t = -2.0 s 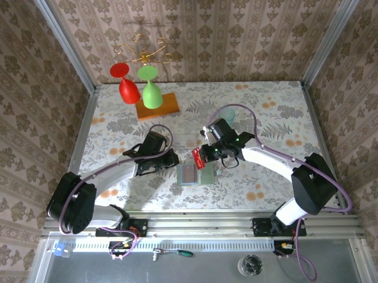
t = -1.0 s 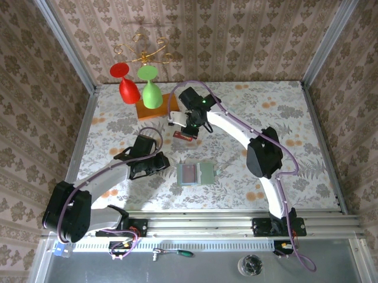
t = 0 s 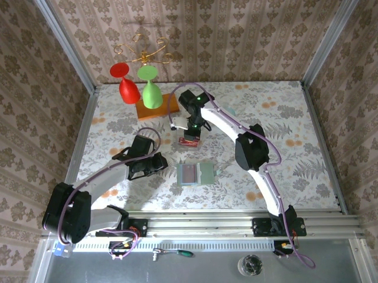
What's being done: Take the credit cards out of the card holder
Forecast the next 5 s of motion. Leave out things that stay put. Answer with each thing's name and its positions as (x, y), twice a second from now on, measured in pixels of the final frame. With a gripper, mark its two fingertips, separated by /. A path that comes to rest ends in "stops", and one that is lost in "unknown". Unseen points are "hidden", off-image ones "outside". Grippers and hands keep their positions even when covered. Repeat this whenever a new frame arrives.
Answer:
robot's left gripper: (165, 166)/(167, 165) (164, 167)/(166, 166) (163, 168)/(165, 167) (163, 168)/(165, 167) (163, 169)/(165, 168) (168, 169)/(170, 168) (174, 170)/(176, 169) (176, 171)/(178, 170) stops
robot's right gripper: (189, 139)/(189, 139) (188, 141)/(188, 140) (188, 136)/(188, 134) (189, 132)/(189, 132) (190, 135)/(190, 135) (189, 133)/(189, 132) (194, 153)/(196, 152) (191, 165)/(195, 166) (188, 168)/(194, 169) (186, 169)/(192, 170) (186, 172)/(192, 173)

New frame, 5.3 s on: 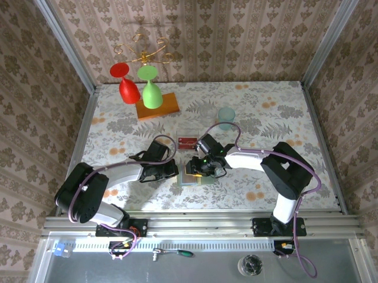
robot's left gripper: (177, 173)/(178, 172) (177, 173)/(177, 173) (177, 170)/(178, 169) (178, 172)/(179, 172) (178, 174)/(178, 174) (177, 174)/(177, 174) (177, 173)/(177, 172) (177, 172)/(177, 172) (176, 172)/(176, 172) (177, 167)/(178, 166) (179, 169)/(183, 167)

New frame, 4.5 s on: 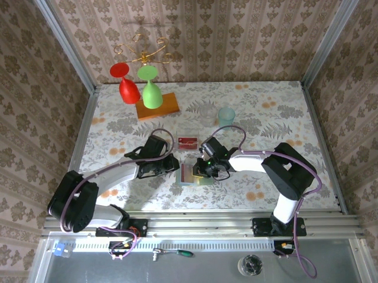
robot's left gripper: (177, 167)/(179, 166) (179, 169)/(183, 167) (179, 167)/(184, 165) (181, 170)/(186, 168) (183, 170)/(188, 168) (185, 170)/(188, 169) (193, 166)/(197, 165) (200, 167)/(205, 166) (200, 167)/(206, 165) (185, 168)/(191, 166) (180, 170)/(182, 169)
robot's right gripper: (194, 174)/(196, 174) (194, 174)/(196, 174) (194, 174)/(196, 174) (194, 174)/(196, 174) (194, 174)/(196, 174) (193, 172)/(196, 173) (206, 161)/(209, 162) (215, 163)/(219, 164) (216, 167)/(219, 168) (201, 170)/(205, 170) (195, 173)/(198, 174)

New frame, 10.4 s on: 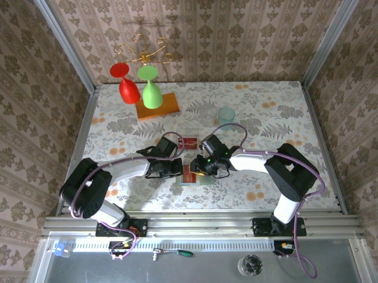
red VIP card: (189, 174) (189, 174) (189, 174) (189, 174) (188, 173) (189, 173) (192, 173) (197, 173) stops
robot's right gripper: (191, 170)/(196, 171) (191, 170)/(196, 172) (191, 170)/(196, 172) (191, 171)/(196, 172) (192, 170)/(195, 172) (193, 171)/(194, 171) (197, 170)/(198, 171) (202, 170)/(204, 170) (201, 169)/(203, 169) (198, 170)/(200, 170) (199, 172)/(201, 172)

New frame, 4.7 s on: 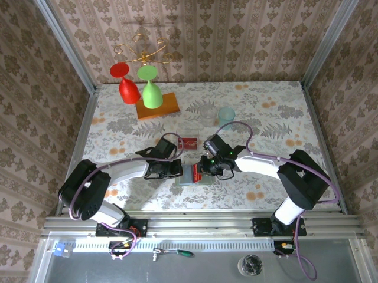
red VIP card: (197, 172) (198, 172) (197, 163) (192, 150) (186, 141) (187, 135) (188, 142) stops
robot's left gripper: (181, 173)/(181, 173) (181, 173)/(181, 173) (178, 167)/(178, 166) (168, 166)/(169, 166) (166, 166)/(167, 166) (165, 165)/(166, 165) (164, 165)/(165, 165) (166, 164)/(167, 164) (170, 162)/(171, 162) (174, 168)/(175, 168) (176, 171)/(177, 171)
robot's right gripper: (198, 171)/(200, 172) (199, 172)/(201, 172) (200, 164)/(201, 164) (194, 150)/(195, 150) (193, 143)/(193, 143) (189, 133)/(189, 133) (190, 140)/(190, 138) (191, 140)/(192, 136) (188, 150)/(190, 147) (191, 165)/(195, 163) (190, 172)/(194, 171)

